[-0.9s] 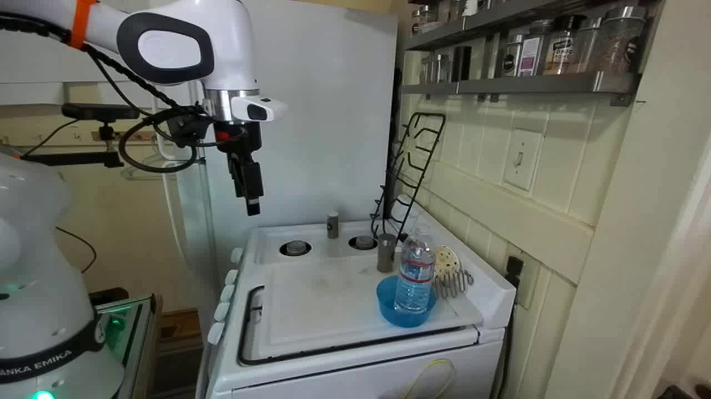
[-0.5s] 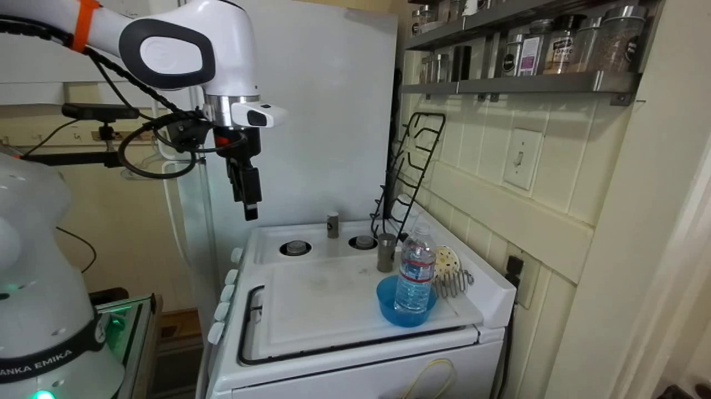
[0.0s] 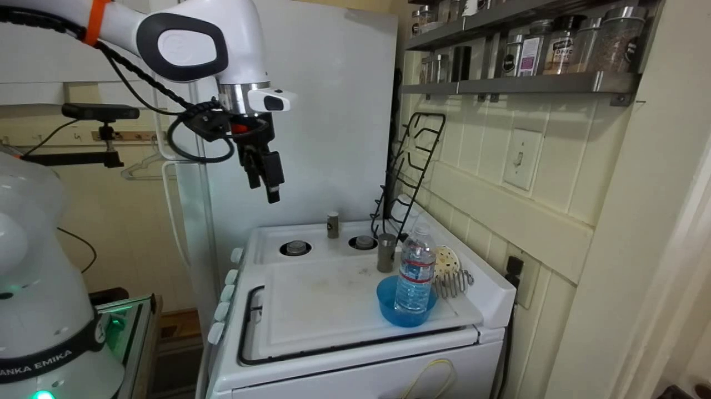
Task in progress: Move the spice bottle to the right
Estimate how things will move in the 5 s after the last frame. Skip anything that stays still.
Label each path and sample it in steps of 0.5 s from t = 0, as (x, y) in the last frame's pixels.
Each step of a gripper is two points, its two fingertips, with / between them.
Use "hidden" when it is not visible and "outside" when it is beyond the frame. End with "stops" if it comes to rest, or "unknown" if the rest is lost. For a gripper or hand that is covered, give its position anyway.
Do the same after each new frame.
spice bottle with silver lid: (332, 225) (332, 225) (332, 225) (332, 225) (332, 225) (332, 225) (332, 225) (332, 225) (334, 225) (335, 220) (342, 213)
gripper: (275, 202)/(257, 189) (302, 175)/(275, 170) (325, 176)/(301, 172) (330, 178)/(307, 174) (331, 190)/(309, 186) (334, 205)/(312, 202) (338, 211)/(317, 207) (343, 214)/(323, 211) (341, 220)/(330, 217) (339, 220)/(329, 218) (345, 202)/(335, 200)

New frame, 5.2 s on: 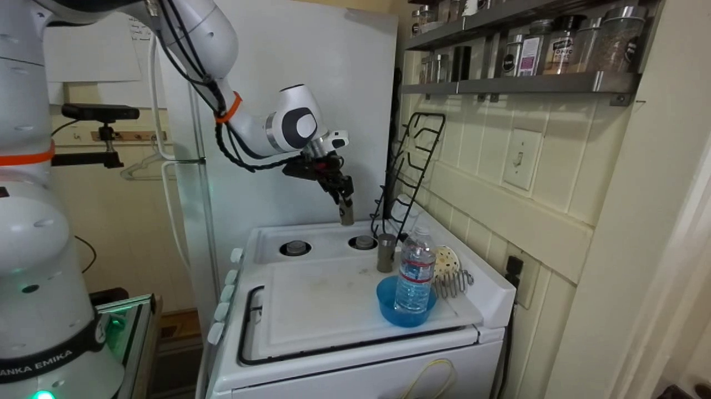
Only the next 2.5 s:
spice bottle with silver lid: (345, 211) (330, 241) (329, 253) (332, 262) (335, 271) (339, 280)
gripper: (349, 206)/(340, 204) (331, 234)/(327, 229) (327, 246)/(328, 238) (327, 261)/(330, 251) (334, 276)/(339, 264) (333, 282)/(341, 264)

